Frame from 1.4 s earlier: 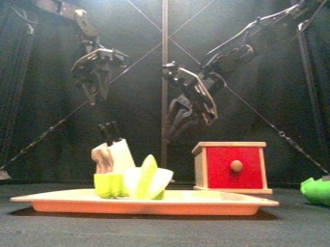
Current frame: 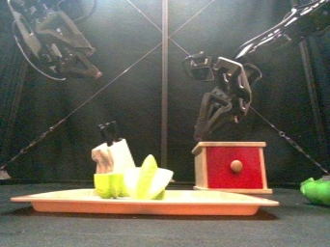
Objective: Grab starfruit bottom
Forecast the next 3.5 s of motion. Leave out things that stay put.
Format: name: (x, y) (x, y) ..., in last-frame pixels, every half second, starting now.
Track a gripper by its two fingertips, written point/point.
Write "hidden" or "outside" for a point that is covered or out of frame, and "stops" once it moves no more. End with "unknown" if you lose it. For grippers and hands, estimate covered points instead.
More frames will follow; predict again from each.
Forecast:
left gripper: (99, 75)/(93, 51) (98, 114)/(99, 105) (100, 152)/(111, 153) (101, 180)/(115, 177) (103, 189)/(113, 182) (105, 187)/(114, 181) (106, 183)/(115, 178) (108, 178)/(117, 175)
right gripper: (199, 141)/(195, 138) (200, 143)/(197, 140) (200, 143)/(197, 141) (200, 144)/(197, 141) (199, 147)/(196, 144) (198, 150)/(195, 147) (197, 152)/(194, 149) (196, 154)/(193, 152)

